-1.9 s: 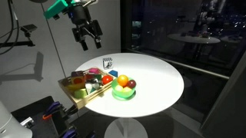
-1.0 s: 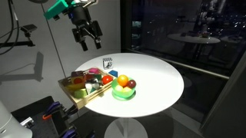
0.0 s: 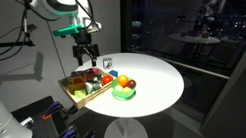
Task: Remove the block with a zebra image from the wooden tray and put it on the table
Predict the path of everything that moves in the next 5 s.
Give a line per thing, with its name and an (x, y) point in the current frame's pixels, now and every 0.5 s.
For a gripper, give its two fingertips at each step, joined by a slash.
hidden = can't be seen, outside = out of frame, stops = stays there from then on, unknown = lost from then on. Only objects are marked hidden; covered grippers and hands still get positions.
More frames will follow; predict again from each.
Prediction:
gripper: (94, 67)/(82, 66) (93, 73)/(82, 72) (96, 77)/(85, 76) (97, 78)/(86, 77) (98, 79)/(87, 77) (99, 80)/(88, 79) (99, 85)/(88, 83) (97, 86)/(93, 84) (95, 83)/(95, 83) (95, 78)/(95, 78) (99, 79)/(91, 78)

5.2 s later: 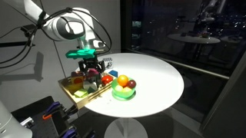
black and white picture block: (91, 86) (90, 86) (90, 86) (90, 86) (92, 86) (95, 85) (96, 81) (98, 73) (102, 69) (106, 65) (110, 62)
gripper: (100, 79)/(88, 78) (100, 80)/(84, 81) (96, 82)/(81, 84) (96, 83)/(81, 85) (99, 82)/(87, 85) (97, 83)/(91, 84) (95, 79)/(93, 79) (97, 71)/(94, 71) (99, 64)/(97, 64) (103, 61)/(102, 61) (109, 59)/(108, 59)

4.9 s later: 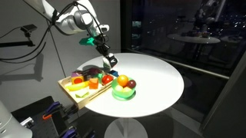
black and white picture block: (110, 62) (110, 64) (110, 67) (111, 69) (111, 69) (111, 70) (115, 70) (120, 69) (125, 69) (121, 69) (121, 69)
gripper: (108, 59)/(107, 59) (112, 60)/(109, 60) (112, 62)/(106, 61) (108, 65)/(102, 63) (107, 67)/(100, 65) (109, 70)/(102, 68) (111, 72)/(104, 70) (115, 69)/(109, 67) (117, 64)/(112, 62) (111, 65)/(106, 62) (106, 62)/(98, 59)

